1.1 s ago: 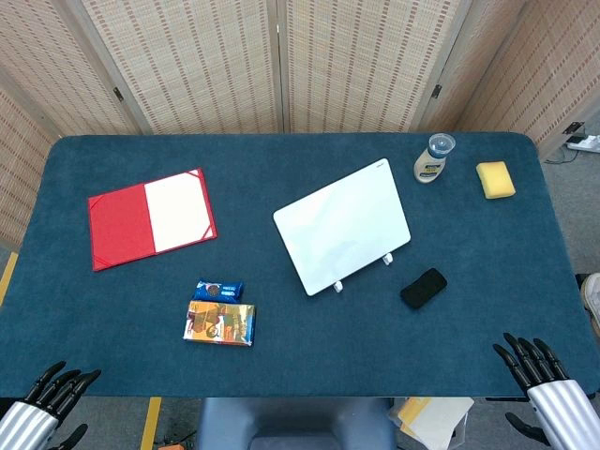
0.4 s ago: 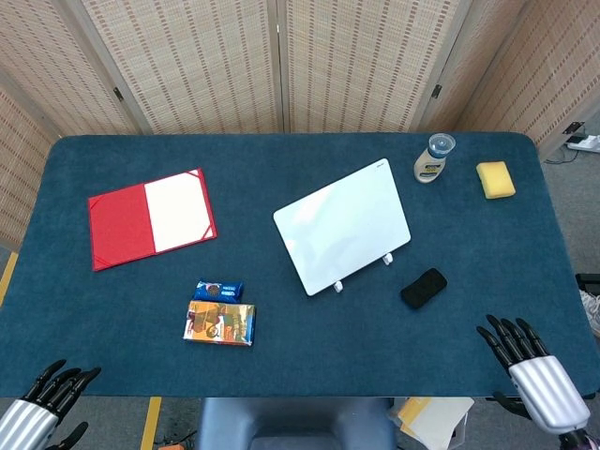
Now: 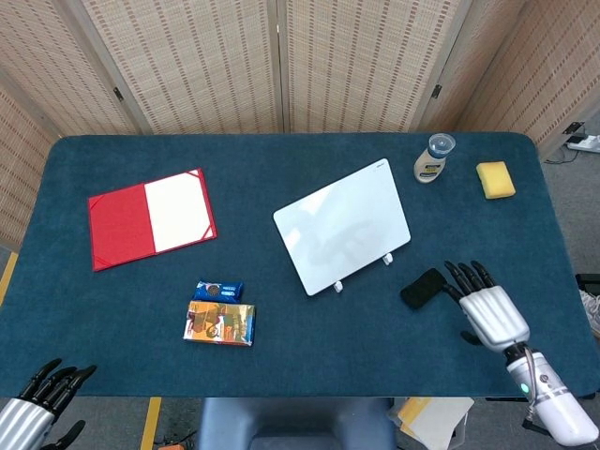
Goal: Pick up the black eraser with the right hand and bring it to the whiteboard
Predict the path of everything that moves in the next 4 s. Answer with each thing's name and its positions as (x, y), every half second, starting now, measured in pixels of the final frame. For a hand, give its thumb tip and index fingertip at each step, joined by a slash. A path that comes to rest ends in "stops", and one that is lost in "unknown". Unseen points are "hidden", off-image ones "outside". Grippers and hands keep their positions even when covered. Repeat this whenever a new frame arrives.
black eraser: (424, 288) (424, 288) (424, 288) (425, 291) (419, 272) (379, 240) (359, 226) (354, 223) (354, 223)
left robot hand: (84, 422)/(97, 367) (80, 421)/(91, 366) (78, 420)/(89, 365) (77, 419)/(86, 363) (80, 421)/(90, 366) (78, 420)/(88, 363) (76, 416)/(86, 358) (77, 417)/(88, 360) (79, 418)/(90, 362)
right robot hand: (461, 333)/(443, 286) (434, 301)/(423, 272) (425, 294)/(415, 267) (420, 292)/(412, 264) (421, 277)/(415, 247) (383, 246)/(379, 217) (362, 236)/(356, 197) (367, 251)/(356, 193) (381, 273)/(368, 206)

